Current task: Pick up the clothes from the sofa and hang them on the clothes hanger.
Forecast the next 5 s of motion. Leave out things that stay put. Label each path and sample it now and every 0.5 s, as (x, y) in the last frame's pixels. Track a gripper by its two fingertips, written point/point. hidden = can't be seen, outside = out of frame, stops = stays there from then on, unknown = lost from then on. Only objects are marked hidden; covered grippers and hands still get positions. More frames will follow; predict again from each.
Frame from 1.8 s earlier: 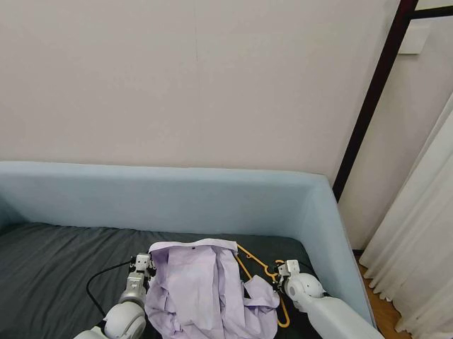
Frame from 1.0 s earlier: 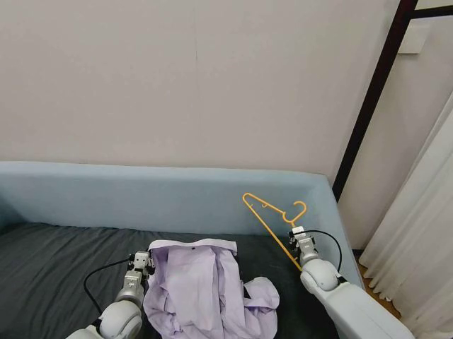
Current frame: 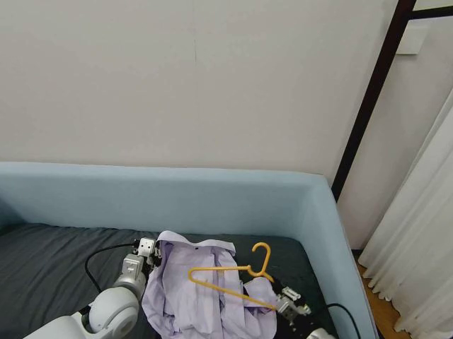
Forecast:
lavender shirt: (206, 293) (206, 294) (207, 294) (211, 292) (215, 288) (216, 285) (216, 284) (216, 280) (215, 275) (215, 273) (207, 274)
orange clothes hanger: (248, 284) (225, 279) (220, 273) (230, 260) (236, 246) (235, 241) (232, 238) (233, 230) (236, 221) (239, 218) (222, 218)
robot's left gripper: (157, 241)/(158, 241) (157, 245)/(157, 245) (165, 247)/(165, 247) (181, 252)/(181, 253) (202, 232)/(202, 232) (212, 236)/(212, 236) (220, 230)/(220, 230) (217, 243)/(218, 243) (203, 250)/(212, 254) (171, 201)/(192, 219) (157, 200)/(169, 225)
robot's right gripper: (273, 281)/(272, 282) (244, 282)/(243, 283) (241, 271)/(241, 272) (249, 264)/(248, 265) (256, 245)/(255, 245) (254, 233)/(253, 234) (245, 232)/(245, 232) (252, 225)/(251, 225) (251, 214)/(251, 215) (254, 213)/(254, 214) (240, 211)/(239, 212)

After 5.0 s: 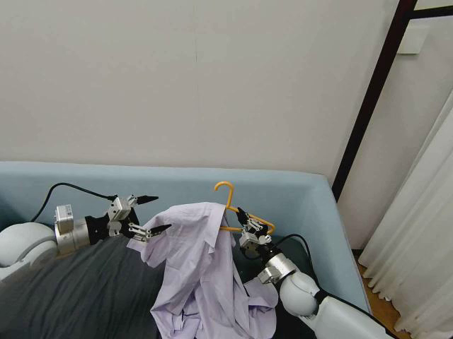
lavender shirt: (207, 274) (208, 274) (209, 274) (210, 274) (210, 274) (209, 276) (202, 279) (191, 297) stops
orange clothes hanger: (222, 218) (226, 218) (226, 216) (226, 214) (226, 213) (222, 215) (202, 213) (191, 248) (193, 259) (193, 251) (194, 252)
robot's left gripper: (157, 200)/(169, 225) (181, 192)/(186, 216) (204, 195)/(208, 217) (206, 206)/(208, 223) (208, 214)/(208, 218) (203, 221)/(203, 221) (192, 222)/(192, 223) (171, 251)/(171, 251) (176, 263)/(176, 264) stops
robot's right gripper: (240, 211)/(239, 212) (243, 211)/(242, 212) (245, 207)/(244, 207) (243, 202)/(243, 203) (242, 205)/(242, 206) (239, 207)/(238, 208) (248, 222)/(237, 236) (273, 259)/(259, 283) (265, 275)/(255, 301) (246, 284)/(241, 310) (239, 281)/(237, 306)

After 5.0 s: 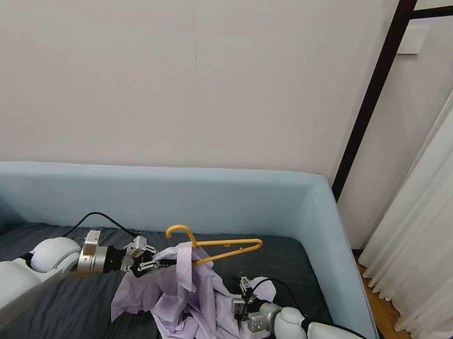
lavender shirt: (193, 299) (192, 299) (191, 299) (192, 291) (195, 274) (201, 260) (215, 249) (222, 244) (219, 239) (232, 217) (250, 192)
orange clothes hanger: (194, 252) (193, 252) (192, 252) (185, 244) (176, 232) (171, 225) (175, 227) (188, 213) (194, 186) (218, 159) (247, 132)
robot's left gripper: (177, 261)/(177, 261) (176, 261)/(176, 261) (175, 261)/(175, 262) (172, 258)/(172, 258) (166, 248)/(166, 248) (161, 241)/(161, 241) (155, 234)/(155, 235) (156, 235)/(156, 236) (163, 232)/(163, 233) (173, 209)/(174, 209) (181, 178)/(181, 178)
robot's right gripper: (239, 281)/(237, 306) (229, 282)/(227, 297) (230, 286)/(230, 288) (230, 285)/(230, 286) (242, 268)/(242, 268) (253, 237)/(253, 237) (273, 206)/(273, 206) (285, 173)/(285, 173) (286, 160)/(285, 160) (272, 164)/(272, 164) (253, 187)/(253, 187)

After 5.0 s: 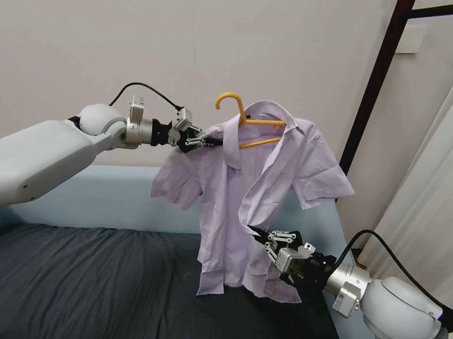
lavender shirt: (250, 192) (258, 194) (256, 197) (263, 206) (266, 211) (267, 214) (270, 216) (272, 219) (273, 220) (261, 222) (269, 227)
orange clothes hanger: (247, 132) (256, 127) (255, 139) (270, 152) (275, 159) (274, 162) (274, 165) (273, 168) (275, 163) (262, 166) (265, 170)
robot's left gripper: (181, 178)/(181, 178) (199, 157)/(199, 158) (223, 141)/(223, 141) (231, 138)/(231, 138) (229, 152)/(229, 152) (247, 163)/(247, 164) (249, 172)/(250, 172) (251, 173)/(251, 174) (246, 178)/(246, 179) (249, 177)/(249, 177) (250, 175)/(250, 175)
robot's right gripper: (253, 187)/(253, 187) (249, 221)/(241, 235) (260, 222)/(249, 254) (277, 211)/(253, 240) (311, 177)/(289, 185) (312, 157)/(309, 158) (312, 168)/(312, 168) (313, 169)/(313, 169) (306, 166)/(292, 173) (306, 172)/(276, 190) (300, 185)/(267, 204)

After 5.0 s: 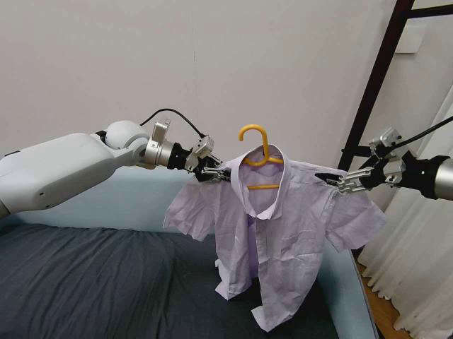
lavender shirt: (269, 227) (273, 239) (277, 246) (275, 250) (270, 252) (264, 250) (255, 238) (248, 198) (253, 189) (250, 194) (254, 197)
orange clothes hanger: (265, 170) (273, 185) (278, 195) (273, 201) (266, 207) (254, 200) (233, 175) (236, 131) (243, 123) (240, 126) (244, 130)
robot's left gripper: (250, 175)/(250, 175) (240, 174)/(240, 174) (240, 177)/(240, 178) (246, 192)/(246, 193) (253, 198)/(252, 208) (248, 193)/(246, 220) (231, 196)/(231, 225) (202, 194)/(205, 223) (172, 140)/(202, 150) (183, 137)/(211, 140) (199, 140)/(211, 140)
robot's right gripper: (300, 185)/(267, 204) (311, 175)/(278, 194) (334, 149)/(316, 162) (320, 191)/(318, 194) (314, 201)/(312, 204) (306, 212)/(304, 215) (289, 216)/(287, 217) (263, 189)/(262, 190) (268, 127)/(267, 128) (270, 129)/(268, 130) (270, 132)/(268, 132)

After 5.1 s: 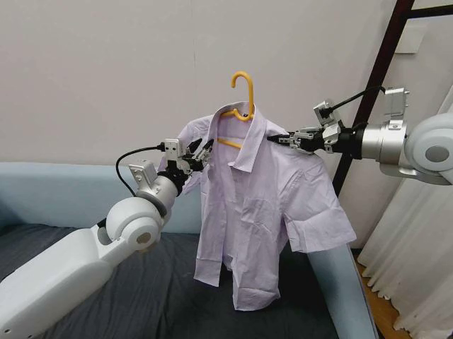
lavender shirt: (255, 198) (254, 200) (252, 201) (260, 198) (272, 192) (285, 185) (302, 165) (319, 145) (346, 131) (380, 121) (379, 134)
orange clothes hanger: (244, 131) (244, 133) (245, 135) (253, 132) (267, 124) (280, 116) (306, 94) (332, 72) (366, 49) (405, 26) (407, 39)
robot's left gripper: (201, 141)/(211, 141) (210, 142)/(210, 142) (215, 141)/(215, 141) (208, 155)/(220, 157) (163, 174)/(193, 177) (108, 223)/(143, 222) (107, 264)/(143, 261) (122, 268)/(157, 265) (128, 271)/(162, 267) stops
robot's right gripper: (270, 133)/(269, 134) (272, 139)/(270, 139) (269, 139)/(268, 139) (279, 132)/(277, 133) (295, 120)/(294, 120) (307, 123)/(305, 124) (343, 127)/(340, 127) (345, 95)/(343, 95) (388, 50)/(385, 50) (434, 30)/(431, 30) (422, 47)/(418, 47)

